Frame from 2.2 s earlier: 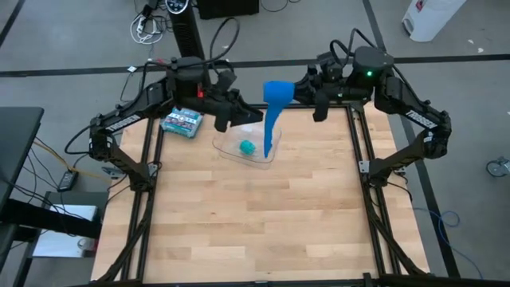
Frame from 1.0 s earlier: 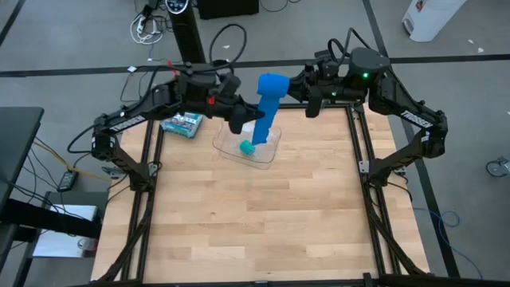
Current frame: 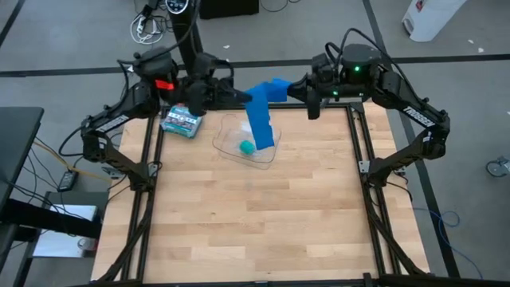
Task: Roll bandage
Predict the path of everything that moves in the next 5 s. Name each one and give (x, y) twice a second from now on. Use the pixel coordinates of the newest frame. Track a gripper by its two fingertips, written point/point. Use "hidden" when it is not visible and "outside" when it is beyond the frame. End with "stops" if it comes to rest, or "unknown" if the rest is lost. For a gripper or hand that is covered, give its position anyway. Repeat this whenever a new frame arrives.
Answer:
blue bandage roll: (262, 108) (263, 110) (265, 113) (269, 119) (273, 122) (273, 120) (272, 118) (272, 115) (274, 113) stops
robot's left gripper: (253, 97)/(253, 97) (247, 61)/(247, 61) (251, 72)/(251, 72) (250, 94)/(250, 94) (253, 115)/(253, 115) (251, 135)/(251, 135) (254, 135)/(254, 137) (253, 129)/(253, 133) (234, 137)/(235, 144) (244, 126)/(244, 132) (256, 118)/(256, 126)
robot's right gripper: (281, 91)/(281, 91) (279, 118)/(279, 118) (280, 135)/(280, 135) (286, 128)/(286, 128) (291, 112)/(291, 112) (293, 97)/(293, 97) (291, 90)/(291, 90) (290, 93)/(290, 93) (292, 94)/(292, 94) (291, 93)/(291, 93) (278, 95)/(278, 95)

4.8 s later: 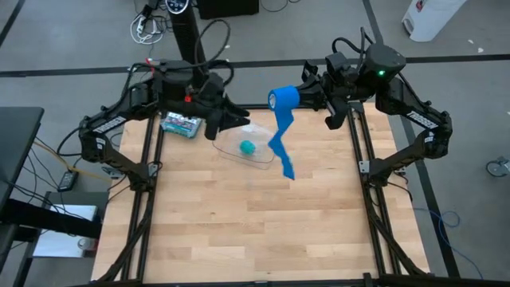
blue bandage roll: (284, 117) (270, 110) (269, 120) (263, 119) (263, 119) (263, 118) (262, 117) (263, 121) (265, 126) (262, 133) (261, 136)
robot's left gripper: (250, 115)/(251, 122) (259, 116)/(260, 124) (259, 113)/(262, 122) (261, 122)/(261, 132) (261, 116)/(263, 125) (260, 117)/(260, 118) (256, 134)/(256, 134) (255, 141)/(255, 142) (259, 128)/(259, 128) (260, 120)/(260, 120) (260, 121)/(259, 122)
robot's right gripper: (284, 95)/(284, 95) (275, 94)/(275, 94) (272, 98)/(272, 98) (267, 99)/(267, 99) (267, 99)/(267, 99) (267, 97)/(267, 97) (269, 92)/(269, 92) (271, 91)/(271, 91) (270, 105)/(270, 105) (270, 123)/(270, 123) (271, 124)/(271, 124)

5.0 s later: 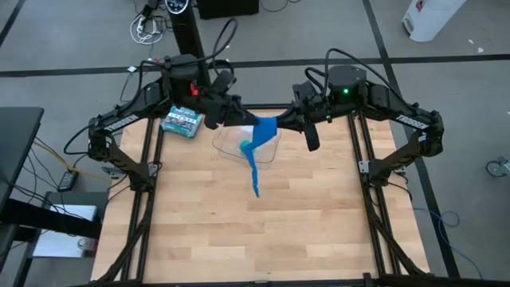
blue bandage roll: (261, 136) (267, 132) (270, 122) (275, 92) (273, 90) (272, 87) (270, 85) (268, 87) (267, 89) (267, 93) (269, 99)
robot's left gripper: (260, 121)/(259, 123) (256, 113)/(253, 114) (254, 110)/(252, 111) (258, 119)/(256, 121) (256, 118)/(257, 121) (255, 115)/(257, 120) (254, 115)/(257, 121) (253, 112)/(256, 118) (256, 122)/(256, 122) (252, 149)/(252, 149) (253, 154)/(253, 154)
robot's right gripper: (271, 124)/(271, 124) (278, 118)/(278, 118) (281, 107)/(281, 107) (288, 76)/(288, 76) (290, 68)/(290, 68) (288, 70)/(288, 70) (280, 72)/(280, 72) (278, 73)/(278, 73) (278, 72)/(278, 72) (285, 56)/(285, 56) (294, 56)/(294, 56)

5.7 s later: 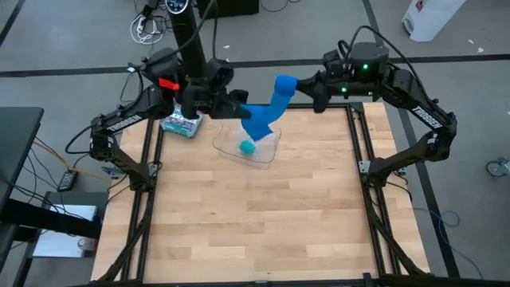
blue bandage roll: (272, 108) (264, 105) (260, 101) (259, 105) (258, 106) (263, 112) (268, 119) (273, 127) (276, 130) (276, 132) (280, 147)
robot's left gripper: (252, 114)/(252, 114) (251, 88)/(250, 88) (260, 73)/(260, 73) (260, 57)/(260, 56) (254, 45)/(254, 45) (256, 63)/(256, 63) (259, 84)/(259, 84) (258, 95)/(258, 95) (262, 98)/(260, 100) (254, 107)/(251, 111) (251, 102)/(249, 107)
robot's right gripper: (292, 86)/(292, 86) (283, 109)/(283, 109) (270, 129)/(270, 129) (269, 144)/(269, 144) (269, 152)/(269, 152) (274, 146)/(274, 146) (277, 137)/(277, 137) (285, 141)/(285, 141) (285, 140)/(285, 140) stops

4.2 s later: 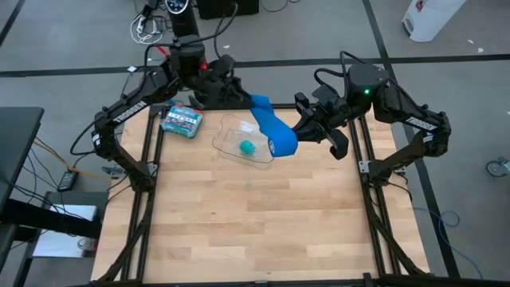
blue bandage roll: (277, 131) (276, 133) (283, 157) (274, 124) (273, 112) (274, 112) (273, 111) (272, 106) (272, 102) (272, 99) (273, 106)
robot's left gripper: (257, 103)/(254, 106) (253, 105)/(251, 110) (251, 109)/(249, 114) (259, 122)/(257, 129) (261, 117)/(262, 126) (261, 121)/(260, 130) (260, 119)/(261, 129) (259, 112)/(262, 122) (258, 105)/(260, 109) (262, 120)/(262, 120) (258, 136)/(258, 136)
robot's right gripper: (285, 139)/(285, 139) (286, 137)/(286, 137) (287, 136)/(287, 136) (285, 112)/(285, 112) (283, 97)/(283, 97) (283, 97)/(283, 97) (283, 96)/(283, 96) (282, 93)/(282, 93) (281, 92)/(281, 92) (281, 85)/(281, 85) (285, 84)/(285, 84)

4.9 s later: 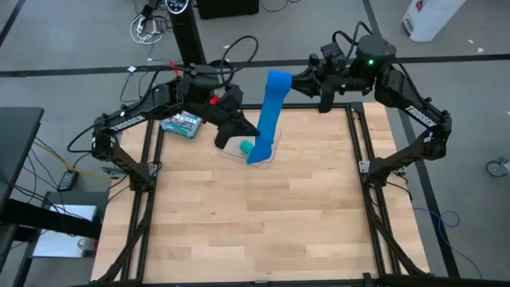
blue bandage roll: (271, 109) (277, 98) (289, 131) (235, 184) (257, 160) (255, 160) (263, 148) (263, 131) (252, 109) (253, 84) (242, 77)
robot's left gripper: (259, 134)/(259, 134) (256, 137)/(256, 137) (255, 133)/(255, 133) (258, 133)/(258, 133) (254, 142)/(254, 142) (258, 134)/(258, 135) (263, 118)/(263, 118) (258, 92)/(257, 92) (252, 59)/(252, 60) (241, 39)/(241, 39) (223, 25)/(222, 25)
robot's right gripper: (283, 82)/(283, 82) (298, 64)/(298, 64) (328, 46)/(328, 46) (293, 109)/(293, 109) (291, 128)/(290, 127) (290, 156)/(290, 154) (283, 172)/(283, 169) (282, 164)/(283, 161) (273, 156)/(274, 154) (268, 152)/(269, 149) (264, 150)/(267, 141)

